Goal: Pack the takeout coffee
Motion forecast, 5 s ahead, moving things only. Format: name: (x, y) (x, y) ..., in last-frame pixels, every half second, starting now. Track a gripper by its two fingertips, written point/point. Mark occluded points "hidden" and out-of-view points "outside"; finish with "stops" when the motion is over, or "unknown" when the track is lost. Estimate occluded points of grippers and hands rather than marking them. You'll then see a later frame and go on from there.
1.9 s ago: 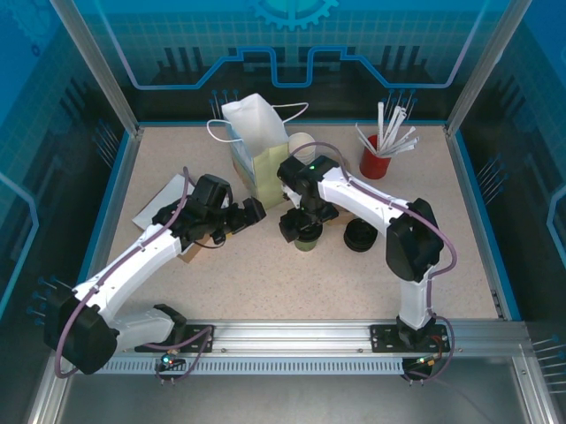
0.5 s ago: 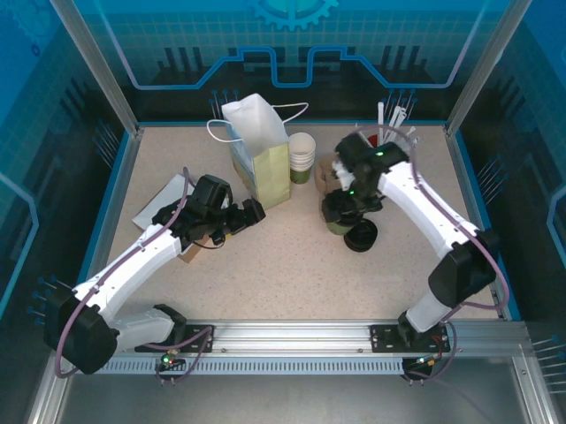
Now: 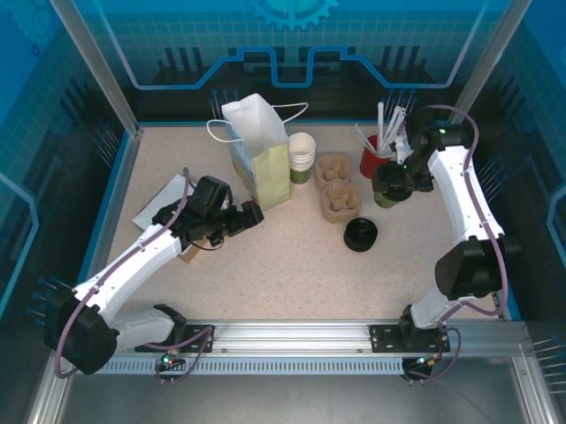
paper bag with white handles: (258, 153) (258, 153) (258, 153) (258, 153) (258, 153) (258, 153) (258, 153) (259, 154) (262, 160) (264, 199) (265, 215)
robot's left gripper: (231, 232)/(258, 218) (230, 232)/(257, 218) (230, 231)/(257, 217) (224, 227)/(251, 211) (208, 192)/(234, 173) (224, 169)/(246, 149) (230, 158)/(246, 145) (239, 148)/(241, 146) (231, 159)/(233, 158) (237, 198)/(240, 198) (232, 203)/(250, 198)
robot's right gripper: (379, 190)/(407, 190) (377, 190)/(404, 191) (374, 191)/(403, 192) (376, 191)/(407, 192) (384, 180)/(416, 184) (382, 190)/(413, 195) (382, 193)/(412, 198) (380, 195)/(409, 200) (375, 191)/(402, 197) (358, 193)/(380, 197) (352, 194)/(370, 195)

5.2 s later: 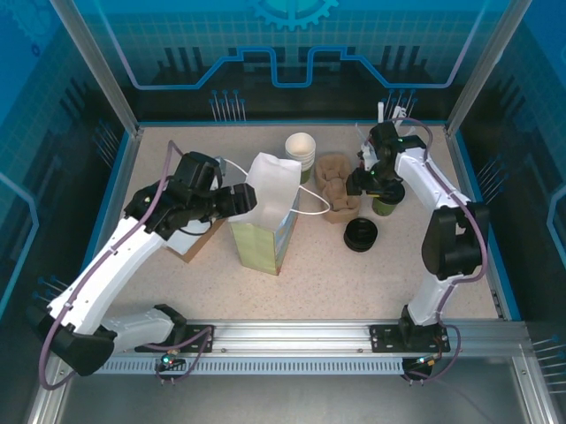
robot's left gripper: (224, 205)/(251, 199) (205, 211)/(234, 201) stops
robot's right gripper: (351, 194)/(367, 195) (349, 197)/(360, 198) (352, 197)/(360, 197) (353, 197)/(359, 197) (348, 194)/(355, 194) (348, 194)/(361, 194) (348, 198)/(361, 197) (350, 199)/(357, 198) (352, 198)/(360, 197) (353, 200)/(360, 198) (351, 199)/(355, 199)

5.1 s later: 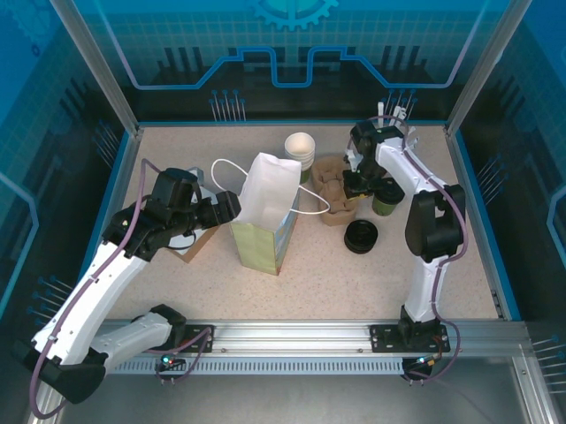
brown cardboard cup carrier: (334, 187) (333, 187) (338, 188) (335, 187) (333, 187) (332, 184) (333, 178) (340, 161) (355, 110) (338, 85) (325, 87)
robot's left gripper: (204, 214)/(234, 204) (204, 214)/(234, 204) (204, 214)/(234, 204) (204, 214)/(235, 204) (204, 214)/(235, 204) (204, 214)/(234, 204) (204, 212)/(235, 202) (201, 199)/(231, 188) (227, 160)/(250, 153) (278, 129)/(296, 124) (287, 122)/(299, 119)
robot's right gripper: (350, 199)/(355, 198) (350, 196)/(355, 196) (352, 196)/(358, 198) (346, 196)/(353, 198) (343, 198)/(349, 201) (343, 196)/(347, 198) (342, 189)/(343, 189) (350, 174)/(350, 174) (370, 129)/(370, 129) (353, 116)/(353, 116) (339, 118)/(339, 118)

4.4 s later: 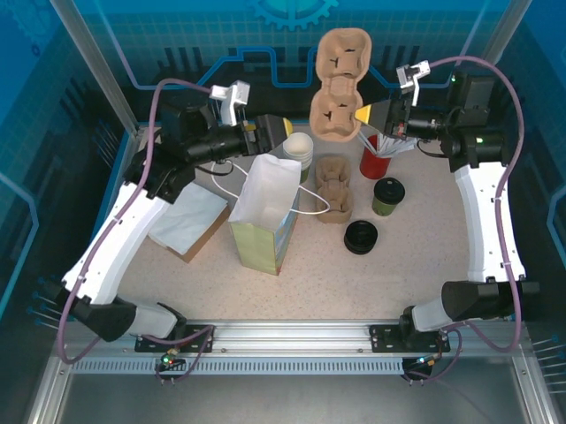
brown cardboard cup carrier: (341, 85) (327, 87) (315, 89) (310, 96) (302, 133) (303, 143) (304, 152) (302, 153) (300, 154) (303, 155) (310, 155)
robot's left gripper: (272, 132)/(290, 127) (286, 122)/(300, 119) (292, 121)/(296, 120) (287, 124)/(288, 124) (278, 158)/(279, 158) (282, 174)/(282, 175) (282, 174)/(283, 174) (282, 174)/(283, 174) (279, 173)/(284, 174) (245, 167)/(263, 168) (192, 185)/(215, 177)
robot's right gripper: (358, 115)/(358, 115) (340, 118)/(340, 118) (338, 120)/(338, 120) (339, 128)/(341, 129) (338, 153)/(355, 131) (310, 168)/(323, 129) (304, 170)/(313, 139) (299, 167)/(306, 144) (299, 165)/(303, 148) (303, 166)/(308, 149) (308, 166)/(315, 150)

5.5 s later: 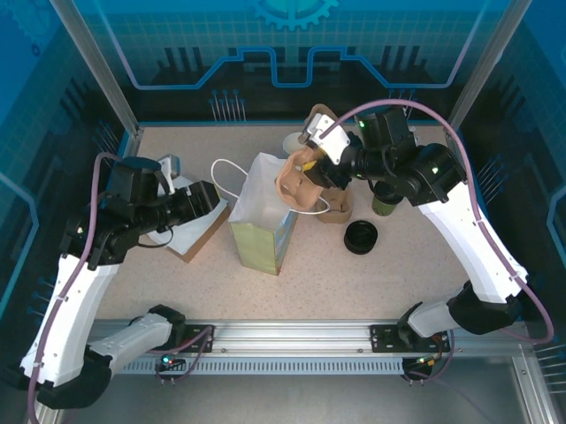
paper bag with white handles: (265, 215) (265, 215) (265, 215) (265, 215) (266, 214) (270, 212) (273, 210) (274, 209) (275, 210) stops
brown cardboard cup carrier: (309, 159) (289, 166) (270, 173) (268, 177) (270, 180) (279, 185) (282, 187) (282, 187) (281, 191) (280, 197) (280, 202)
robot's left gripper: (193, 204)/(216, 194) (220, 207)/(238, 195) (230, 212)/(244, 202) (230, 212)/(243, 203) (229, 214)/(242, 205) (228, 216)/(240, 208) (228, 216)/(240, 208) (231, 216)/(242, 208) (233, 214)/(240, 209) (235, 212)/(241, 208) (243, 209)/(249, 206)
robot's right gripper: (306, 167)/(315, 152) (280, 172)/(288, 160) (262, 183)/(269, 175) (260, 188)/(267, 183) (264, 189)/(272, 184) (274, 191)/(283, 186) (279, 192)/(289, 187) (278, 192)/(288, 188) (281, 195)/(291, 189) (281, 203)/(290, 195) (286, 208)/(295, 199)

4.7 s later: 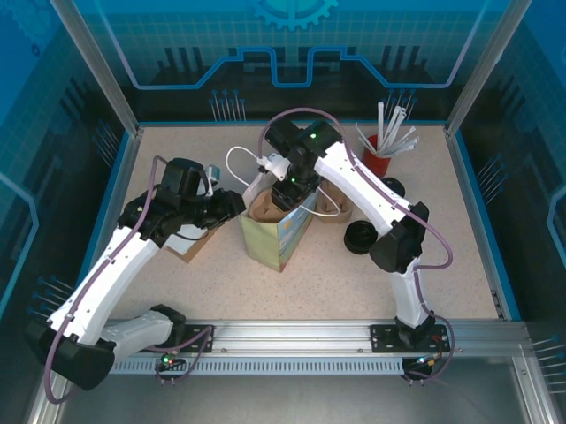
brown cardboard cup carrier: (279, 200) (281, 203) (282, 207) (284, 210) (286, 213) (286, 218) hidden hidden hidden hidden (282, 234)
robot's right gripper: (283, 207)/(291, 198) (286, 209)/(294, 199) (285, 217)/(293, 207) (287, 218)/(296, 207) (289, 219)/(298, 209) (292, 225)/(300, 214) (294, 231)/(301, 220) (295, 236)/(303, 224) (283, 228)/(296, 209) (274, 201)/(292, 184) (294, 160)/(316, 147)

